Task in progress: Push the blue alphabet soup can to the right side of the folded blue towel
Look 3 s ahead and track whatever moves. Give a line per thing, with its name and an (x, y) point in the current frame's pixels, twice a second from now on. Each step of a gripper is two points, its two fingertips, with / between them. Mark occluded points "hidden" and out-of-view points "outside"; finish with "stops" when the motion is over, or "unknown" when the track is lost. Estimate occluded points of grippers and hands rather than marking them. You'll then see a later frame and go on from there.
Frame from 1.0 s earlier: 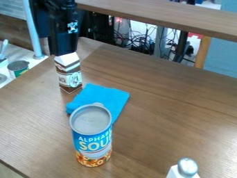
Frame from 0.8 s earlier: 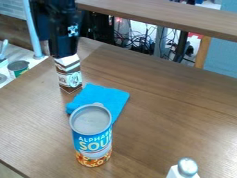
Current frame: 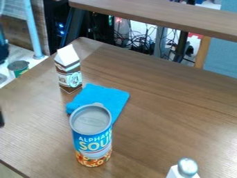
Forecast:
blue alphabet soup can: (91, 135) (91, 135) (91, 135) (103, 130) (115, 125) (133, 112) (144, 98)
black robot gripper: outside (16, 177)/(7, 175) (47, 170)/(38, 169) (76, 161)/(69, 160) (105, 152)/(99, 151) (125, 132)/(119, 130) (139, 114)/(133, 113)

